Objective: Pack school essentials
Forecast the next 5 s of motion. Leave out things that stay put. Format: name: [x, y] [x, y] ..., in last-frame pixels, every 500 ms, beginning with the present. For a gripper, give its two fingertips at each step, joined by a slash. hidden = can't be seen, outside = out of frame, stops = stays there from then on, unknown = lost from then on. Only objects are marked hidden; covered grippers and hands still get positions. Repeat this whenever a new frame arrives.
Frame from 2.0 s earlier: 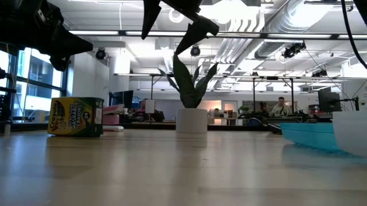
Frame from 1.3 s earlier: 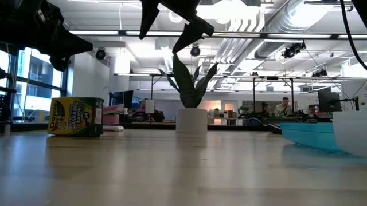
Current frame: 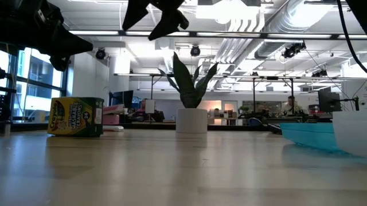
yellow and green crayon box: [76, 117] [76, 117] [76, 117] [76, 117] [73, 114] [70, 112] [67, 109] [52, 100] [51, 90] [71, 70] [91, 61]
robot's right gripper: [124, 27]/[148, 38] [105, 33]/[126, 44] [81, 67]/[107, 77] [75, 100]/[101, 104] [87, 108]/[98, 110] [89, 110]/[96, 112] [77, 99]/[85, 103] [61, 86]/[70, 93] [53, 78]/[63, 86] [85, 54]/[94, 61] [97, 49]/[105, 55]

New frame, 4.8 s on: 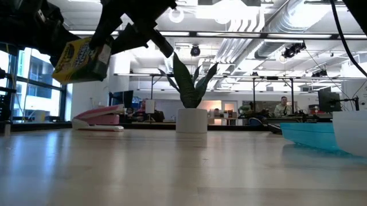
yellow and green crayon box: [83, 60] [103, 62] [123, 45] [150, 42] [177, 39] [213, 42] [267, 33] [320, 25] [353, 20] hidden hidden
robot's right gripper: [93, 46]/[101, 53] [112, 48]/[120, 53] [131, 30]/[138, 35] [156, 29]/[162, 32] [183, 27]/[188, 31] [224, 30]/[227, 37] [286, 18]/[285, 29] outside outside outside outside

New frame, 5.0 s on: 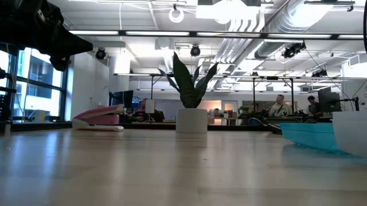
clear pencil case with blue lid: [351, 135] [351, 135] [351, 135] [351, 135] [351, 135] [351, 135] [351, 135] [352, 135] [353, 135] [336, 133] [316, 131]
robot's right gripper: outside outside outside outside [319, 60]/[329, 84] [289, 33]/[298, 57] [274, 67]/[290, 80] [288, 128]/[314, 130] [296, 136]/[309, 137] [286, 134]/[287, 135] [239, 124]/[239, 125]

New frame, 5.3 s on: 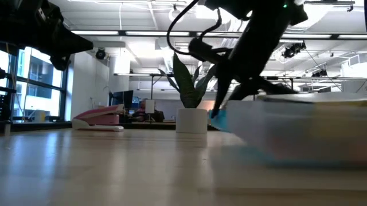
yellow and green crayon box: [341, 121] [288, 122] [238, 122] stops
clear pencil case with blue lid: [304, 129] [280, 133] [258, 136] stops
robot's left gripper: [93, 46]/[93, 45] [94, 36]/[94, 35] [94, 36]/[94, 35] [91, 31]/[91, 30] [90, 30]/[89, 28] [93, 37]/[89, 26] [94, 39]/[89, 23] [98, 25]/[92, 8] [117, 20]/[113, 6] [128, 10]/outside outside
robot's right gripper: [214, 119]/[214, 119] [171, 125]/[172, 125] [149, 120]/[160, 125] [145, 106]/[160, 115] [150, 77]/[163, 86] [163, 56]/[176, 65] [199, 44]/[212, 50] [235, 36]/[248, 39] [252, 19]/[262, 22] [252, 19]/[261, 21] [253, 22]/[261, 23]

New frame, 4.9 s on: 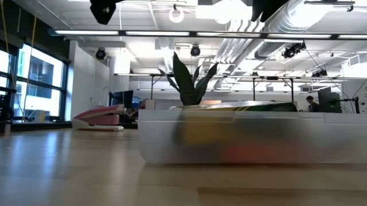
robot's left gripper: outside [136, 7]/outside [139, 22]/[136, 2] [136, 17]/outside outside outside [133, 20]/outside [127, 54]/[125, 34] [131, 117]/[134, 104] [134, 149]/[139, 137] [119, 151]/[126, 133]
robot's right gripper: [253, 22]/[261, 23] [271, 46]/[279, 45] [281, 66]/[289, 67] [281, 88]/[289, 90] [281, 100]/[289, 103] [278, 100]/[286, 103] [277, 102]/[285, 105] [271, 106]/[279, 109] [256, 116]/[263, 119] [253, 131]/[260, 135] [253, 130]/[260, 135]

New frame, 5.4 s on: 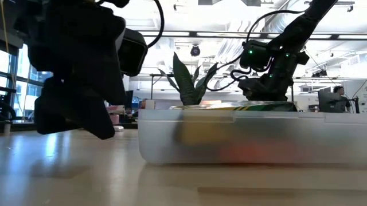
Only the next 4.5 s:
clear pencil case with blue lid: [258, 136] [258, 136] [259, 136] [259, 136] [259, 135] [258, 131] [257, 121] [261, 114] [265, 109] [270, 103]
robot's left gripper: [144, 133]/[154, 111] [150, 149]/[164, 122] [188, 158]/[207, 138] [188, 159]/[206, 141] [188, 159]/[206, 141] [188, 160]/[206, 143] [190, 158]/[208, 141] [192, 157]/[210, 140] [193, 156]/[210, 140] [193, 152]/[206, 140]
robot's right gripper: [252, 131]/[260, 135] [249, 129]/[257, 134] [248, 128]/[256, 133] [256, 129]/[262, 134] [256, 125]/[262, 132] [255, 110]/[260, 117] [255, 91]/[259, 100] [265, 67]/[269, 80] [277, 55]/[280, 70] [288, 46]/[292, 64]

